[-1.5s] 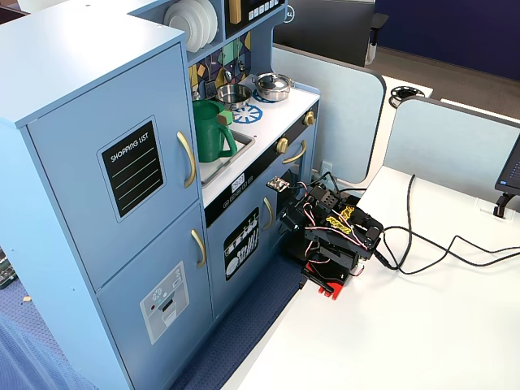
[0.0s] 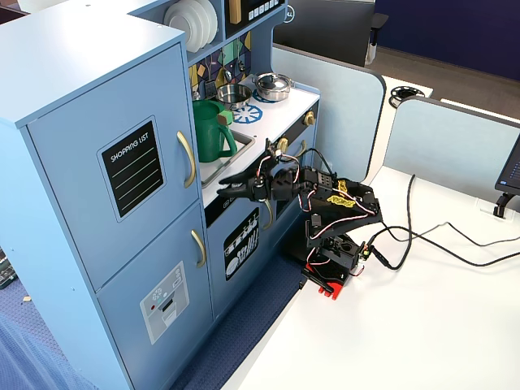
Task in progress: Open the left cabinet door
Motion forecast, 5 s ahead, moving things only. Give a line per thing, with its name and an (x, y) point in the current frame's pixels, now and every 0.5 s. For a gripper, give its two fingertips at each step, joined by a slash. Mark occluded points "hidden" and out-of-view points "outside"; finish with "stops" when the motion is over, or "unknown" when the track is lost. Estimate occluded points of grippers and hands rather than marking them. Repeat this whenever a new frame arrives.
blue cabinet door with shopping list: (125, 163) (125, 163) (125, 163) (132, 167) (140, 170) (140, 170) (144, 176) (154, 191) (158, 196) stops
black robot gripper: (217, 192)/(219, 182) (203, 177)/(202, 163) (191, 178)/(191, 161) (192, 191)/(190, 171) (211, 195)/(209, 174) (228, 170)/(230, 152) (215, 183)/(214, 166) (220, 213)/(216, 194) (231, 208)/(227, 192) (260, 219)/(257, 211) (279, 234)/(276, 230)

